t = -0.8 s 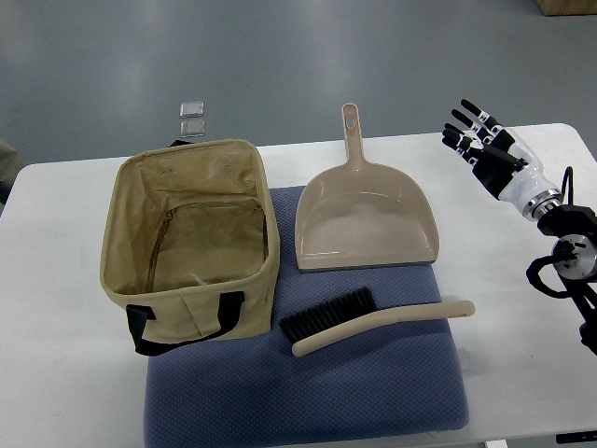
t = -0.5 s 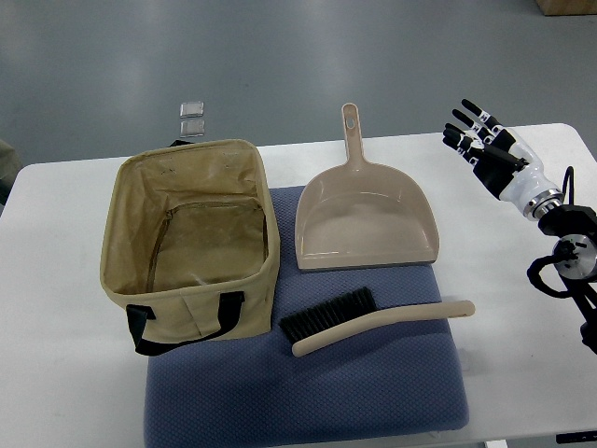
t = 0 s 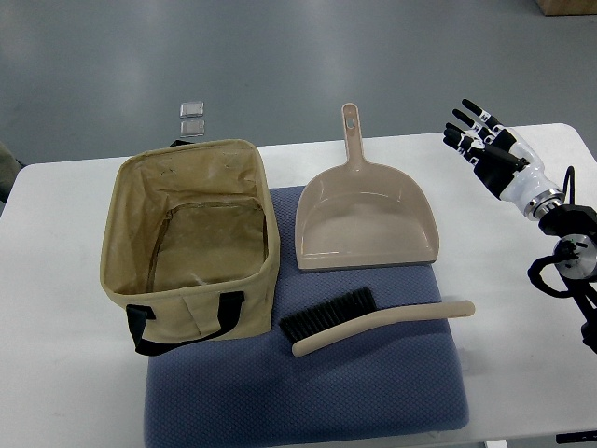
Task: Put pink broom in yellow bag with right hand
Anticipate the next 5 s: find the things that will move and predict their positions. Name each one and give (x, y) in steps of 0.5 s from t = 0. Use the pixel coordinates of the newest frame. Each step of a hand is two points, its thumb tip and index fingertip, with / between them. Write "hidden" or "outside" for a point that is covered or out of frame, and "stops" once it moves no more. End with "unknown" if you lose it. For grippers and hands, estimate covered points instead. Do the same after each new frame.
white and black robot hand: (445, 140)/(463, 101) (449, 136)/(468, 97) (451, 134)/(471, 95) (451, 135)/(471, 96) (452, 137)/(469, 95) (455, 141)/(468, 94) (458, 145)/(466, 92) (445, 244)/(415, 183) (437, 298)/(394, 233) (431, 324)/(387, 259) (426, 331)/(390, 283)

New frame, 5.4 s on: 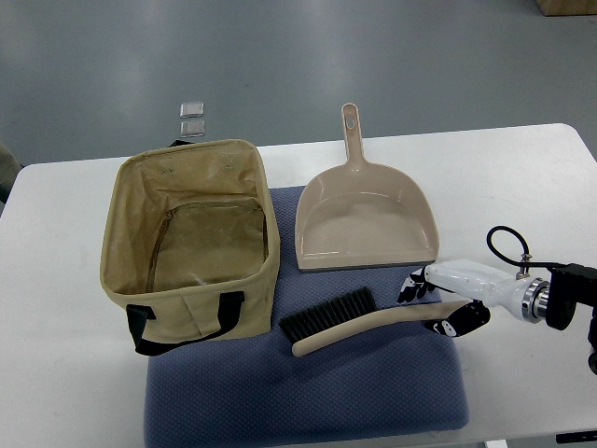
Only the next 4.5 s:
pink hand broom with black bristles: (371, 320) (371, 322) (372, 315) (388, 233) (393, 130) (290, 112) (218, 154) (212, 190) (210, 204) (210, 204)
white and black robot hand: (424, 325)/(399, 299) (421, 320)/(401, 303) (420, 301)/(404, 287) (436, 216)/(422, 203) (443, 113)/(428, 98) (342, 82)/(325, 68) (289, 103)/(268, 68) (313, 116)/(290, 40) (377, 123)/(376, 51) (423, 132)/(442, 85)

